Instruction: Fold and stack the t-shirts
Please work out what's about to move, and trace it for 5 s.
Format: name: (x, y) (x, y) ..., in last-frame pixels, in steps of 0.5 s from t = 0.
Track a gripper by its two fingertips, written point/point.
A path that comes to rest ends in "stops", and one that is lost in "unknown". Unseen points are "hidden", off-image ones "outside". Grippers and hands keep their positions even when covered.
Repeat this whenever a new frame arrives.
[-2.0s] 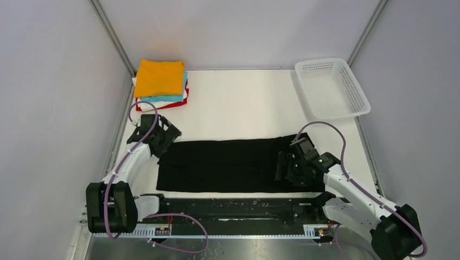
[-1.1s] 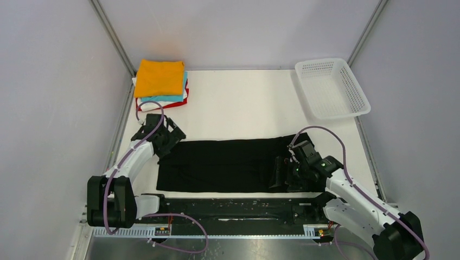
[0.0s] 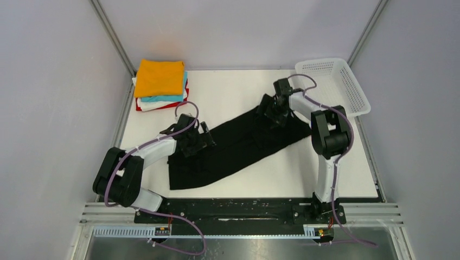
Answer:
black t-shirt: (236, 147) (239, 142) (245, 143) (246, 143) (246, 143) (244, 141) (242, 139) (242, 136) (242, 132) stops
robot's left gripper: (199, 153)/(215, 144) (219, 165)/(236, 159) (242, 171)/(258, 166) (232, 164)/(249, 161) (184, 159)/(202, 150) (183, 161)/(200, 151) (182, 159)/(200, 150) (183, 157)/(201, 148) (194, 158)/(211, 149) (217, 183)/(229, 181) (228, 190)/(229, 190)
robot's right gripper: (254, 118)/(270, 126) (242, 95)/(255, 104) (229, 93)/(241, 102) (231, 90)/(247, 95) (234, 135)/(253, 132) (232, 140)/(251, 138) (224, 124)/(242, 123) (230, 107)/(247, 109) (229, 98)/(245, 101) (250, 115)/(268, 117) (261, 142)/(279, 147)

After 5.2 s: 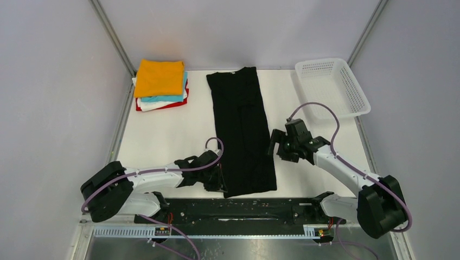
black t-shirt: (242, 132) (240, 134) (239, 136) (238, 133) (237, 123) (237, 115) (237, 114) (237, 113) (237, 112) stops
robot's left gripper: (227, 190)/(227, 190) (218, 190)/(218, 190) (216, 192)/(216, 192) (217, 192)/(217, 192) (221, 150)/(221, 150) (218, 126)/(218, 126) (218, 118)/(218, 118) (208, 116)/(220, 110) (201, 128)/(218, 121) (218, 123)/(233, 116) (215, 107)/(230, 100)
robot's right gripper: (264, 153)/(280, 158) (260, 186)/(271, 188) (263, 193)/(263, 193) (258, 195)/(258, 195) (253, 155)/(253, 155) (255, 125)/(255, 125) (257, 114)/(257, 114) (252, 104)/(264, 112) (259, 126)/(272, 134) (262, 130)/(275, 139) (265, 131)/(279, 139)

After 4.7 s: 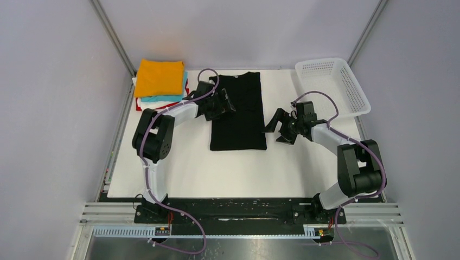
black t-shirt: (237, 112) (236, 108) (236, 107) (236, 107) (236, 123) (238, 137) (240, 143) (241, 138) (241, 135) stops
robot's left gripper: (220, 116)/(235, 108) (211, 110)/(227, 102) (198, 135)/(214, 129) (206, 133)/(211, 131) (206, 144)/(206, 144) (210, 165)/(210, 165) (205, 145)/(205, 145) (207, 121)/(207, 121) (216, 108)/(216, 108) (211, 105)/(227, 97) (219, 111)/(235, 105)
robot's right gripper: (263, 131)/(276, 139) (264, 131)/(278, 139) (250, 137)/(263, 142) (248, 138)/(255, 141) (253, 151)/(253, 151) (261, 183)/(261, 183) (262, 168)/(262, 168) (265, 143)/(265, 143) (266, 132)/(266, 132) (265, 119)/(274, 131) (259, 122)/(272, 129)

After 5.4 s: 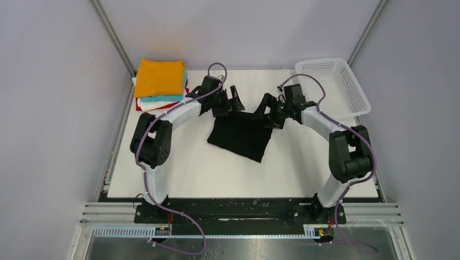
black t-shirt: (242, 134) (242, 133) (242, 134) (244, 136) (244, 136) (247, 136) (239, 129) (206, 104) (182, 83) (173, 73) (167, 76)
robot's left gripper: (229, 113)/(244, 108) (232, 106)/(247, 100) (232, 108)/(246, 103) (213, 106)/(230, 101) (212, 128)/(229, 124) (226, 129)/(234, 129) (222, 120)/(223, 120) (190, 89)/(190, 89) (174, 58)/(174, 58) (167, 46)/(167, 46) (154, 58)/(154, 58)
robot's right gripper: (250, 117)/(264, 125) (254, 108)/(266, 120) (254, 111)/(265, 123) (263, 109)/(277, 117) (278, 123)/(293, 132) (279, 125)/(294, 133) (281, 126)/(296, 134) (290, 124)/(308, 132) (291, 126)/(309, 134) (294, 128)/(312, 137) (296, 128)/(314, 137)

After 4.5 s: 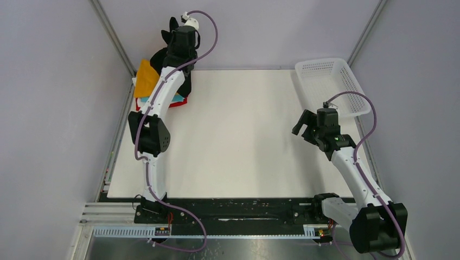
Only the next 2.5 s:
black t-shirt: (173, 73) (167, 76) (162, 76) stops
robot's left gripper: (167, 46)/(167, 46) (153, 58)/(154, 58) (142, 61)/(143, 61) (129, 67)/(146, 65) (135, 71)/(155, 65) (166, 109)/(185, 101)

